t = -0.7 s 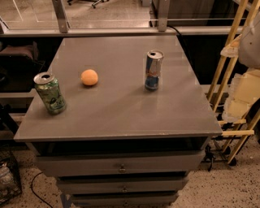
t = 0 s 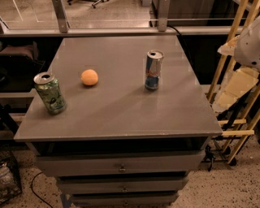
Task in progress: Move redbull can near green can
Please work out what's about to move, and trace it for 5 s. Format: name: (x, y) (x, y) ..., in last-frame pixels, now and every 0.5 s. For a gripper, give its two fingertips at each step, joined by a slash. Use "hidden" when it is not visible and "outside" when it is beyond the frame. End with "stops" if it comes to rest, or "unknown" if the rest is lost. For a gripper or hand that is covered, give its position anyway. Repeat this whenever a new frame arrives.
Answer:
blue and silver Red Bull can: (154, 70) (154, 70) (154, 70) (154, 70) (154, 70) (154, 70) (152, 72) (150, 70) (152, 62) (154, 57) (145, 62)
white robot gripper with yellow fingers: (216, 109)/(219, 50) (197, 100)/(206, 51) (178, 91)/(193, 52) (169, 88)/(182, 51) (159, 87)/(171, 50) (154, 85)/(166, 49) (149, 80)/(159, 54) (145, 72)/(153, 56) (147, 64)/(156, 47) (149, 59)/(157, 41) (140, 63)/(148, 46)

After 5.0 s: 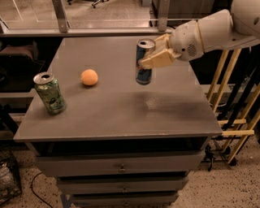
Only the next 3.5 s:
blue and silver Red Bull can: (145, 62) (111, 78) (89, 87) (74, 92) (68, 95) (67, 96) stops
white robot gripper with yellow fingers: (140, 63)/(148, 46) (106, 80)/(112, 62) (84, 90)/(90, 71) (68, 96)/(73, 77) (63, 98)/(67, 79) (61, 100)/(66, 79) (71, 117)/(65, 72) (76, 114)/(69, 68)

